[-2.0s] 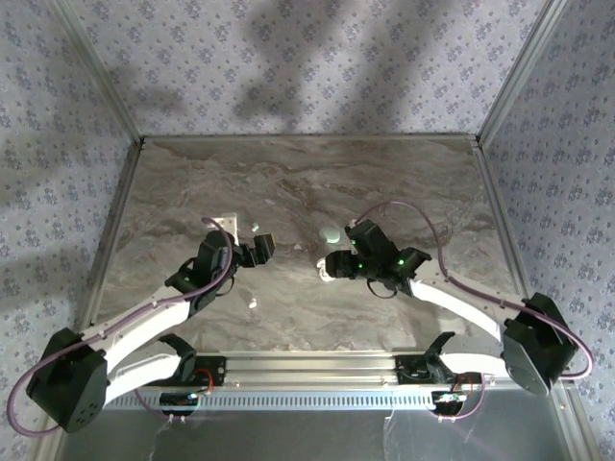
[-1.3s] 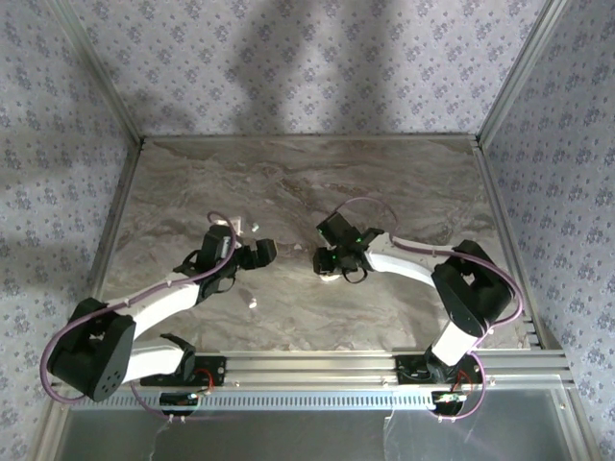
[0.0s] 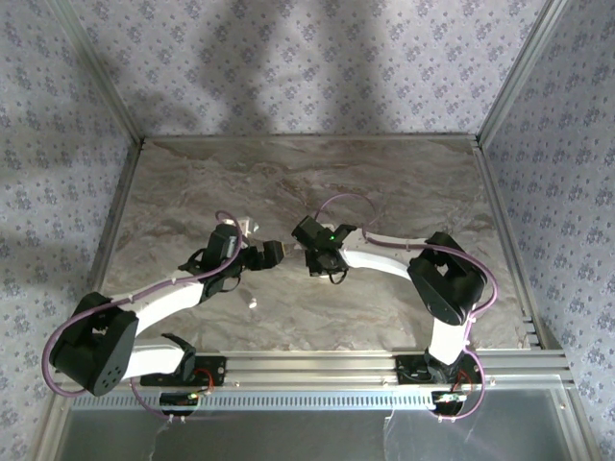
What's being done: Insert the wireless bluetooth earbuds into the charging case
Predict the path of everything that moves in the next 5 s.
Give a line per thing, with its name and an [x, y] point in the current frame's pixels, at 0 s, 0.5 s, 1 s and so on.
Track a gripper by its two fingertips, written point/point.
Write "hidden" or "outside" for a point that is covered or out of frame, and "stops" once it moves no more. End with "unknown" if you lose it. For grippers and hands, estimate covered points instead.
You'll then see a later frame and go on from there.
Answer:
robot's left gripper: [253, 251]/[280, 248] [256, 249]/[283, 247] [255, 248]/[283, 246] [219, 243]/[246, 233] [209, 247]/[234, 233] [210, 247]/[234, 233] [209, 247]/[233, 233] [206, 245]/[231, 230] [205, 243]/[229, 228] [202, 243]/[226, 227] [186, 254]/[208, 234]
robot's right gripper: [321, 266]/[325, 266] [322, 263]/[324, 263] [314, 271]/[322, 269] [265, 283]/[281, 278] [246, 307]/[264, 291] [253, 307]/[270, 290] [255, 299]/[272, 283] [256, 293]/[269, 281] [259, 289]/[272, 277] [260, 287]/[273, 274] [269, 279]/[284, 265]

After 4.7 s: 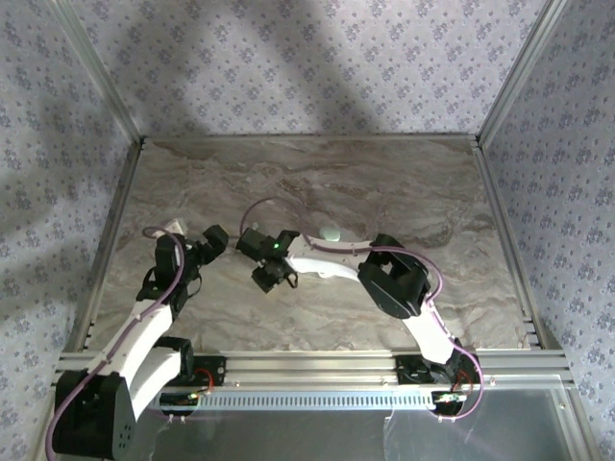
robot's left gripper: [197, 248]/[220, 230] [187, 256]/[208, 235] [189, 257]/[210, 236] [191, 255]/[212, 235] stops
robot's right gripper: [266, 281]/[281, 268] [270, 280]/[283, 267] [276, 288]/[290, 276] [262, 290]/[274, 283] [256, 287]/[271, 277] [258, 297]/[271, 285] [265, 302]/[279, 287] [271, 294]/[285, 280] [271, 284]/[286, 271] [257, 287]/[273, 272] [260, 293]/[275, 276]

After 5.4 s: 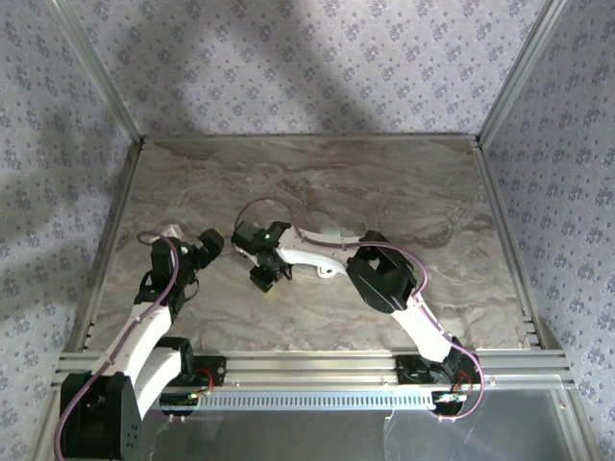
robot's left gripper: [195, 254]/[216, 235] [196, 255]/[216, 235] [197, 255]/[217, 236] [197, 254]/[218, 235] [198, 254]/[218, 235] [198, 254]/[219, 235] [200, 255]/[221, 236] [221, 256]/[244, 242] [261, 253]/[287, 249] [266, 252]/[292, 250] [266, 251]/[291, 249]
robot's right gripper: [266, 284]/[279, 270] [264, 278]/[277, 268] [266, 276]/[277, 269] [265, 278]/[274, 272] [266, 278]/[274, 274] [266, 279]/[274, 275] [269, 280]/[274, 278] [284, 274]/[288, 272] [323, 265]/[328, 262] [333, 258]/[338, 255] [332, 257]/[336, 254]

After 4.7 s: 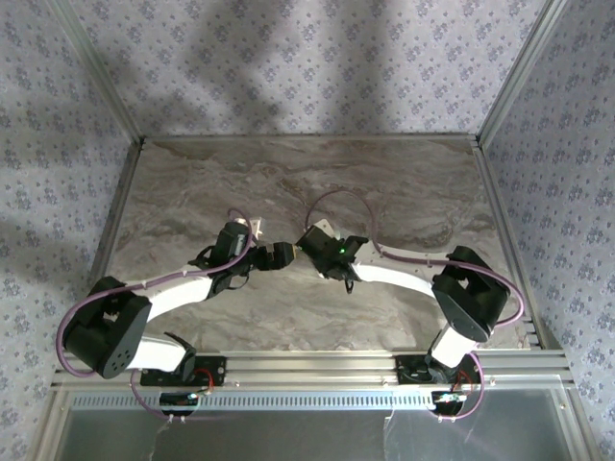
robot's left gripper: [266, 252]/[292, 250] [265, 250]/[291, 248] [265, 249]/[291, 247] [265, 249]/[291, 247] [267, 249]/[293, 248] [273, 251]/[295, 251] [287, 251]/[298, 252] [288, 253]/[299, 253] [288, 253]/[300, 254] [288, 253]/[300, 254] [266, 241]/[289, 242]
robot's right gripper: [332, 256]/[336, 253] [331, 260]/[336, 257] [330, 263]/[335, 259] [328, 267]/[336, 261] [327, 257]/[338, 251] [334, 252]/[345, 250] [324, 246]/[333, 246] [320, 250]/[328, 249] [323, 263]/[329, 262] [325, 270]/[331, 269] [323, 267]/[344, 263]

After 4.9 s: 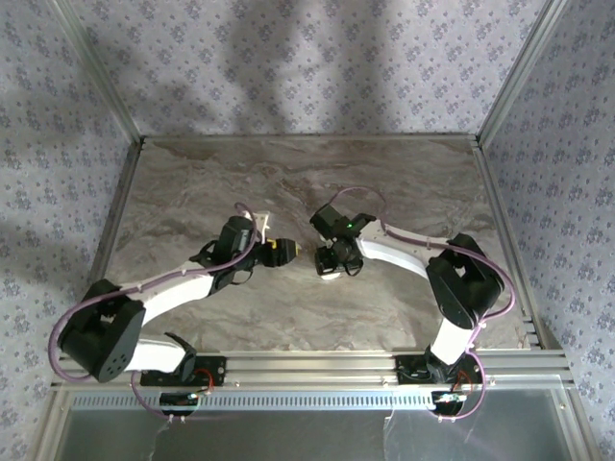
white charging case: [330, 271] [329, 271] [359, 257] [389, 243] [392, 243] [394, 242] [397, 242] [397, 242] [397, 242] hidden hidden
mint green charging case: hidden hidden hidden [330, 234] [329, 234] [328, 234] [328, 235] [330, 240] [324, 231] [331, 233] [344, 242]
robot's left gripper: [276, 244]/[295, 245] [237, 241]/[264, 235] [235, 241]/[262, 235] [235, 242]/[262, 236] [236, 242]/[262, 236] [271, 251]/[297, 251] [271, 245]/[297, 246] [269, 245]/[295, 246] [264, 242]/[291, 243] stops
robot's right gripper: [324, 269]/[339, 266] [316, 268]/[341, 262] [325, 271]/[342, 266] [382, 241]/[400, 243] [385, 240]/[411, 242] [336, 220]/[362, 217] [319, 233]/[339, 229] [319, 245]/[340, 240] [312, 214]/[333, 207] [325, 226]/[345, 217] [343, 231]/[363, 223]

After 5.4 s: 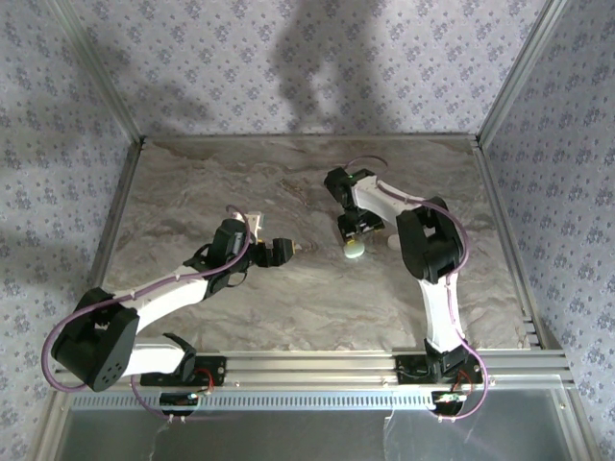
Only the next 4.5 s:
mint green charging case: [354, 249] [355, 256] [357, 261] [357, 262] [358, 262] [362, 261] stops
robot's right gripper: [354, 238]/[375, 230] [365, 246]/[385, 239] [375, 257]/[396, 251] [357, 250]/[380, 246] [350, 261]/[369, 255] [350, 262]/[370, 256] [355, 259]/[371, 254] stops

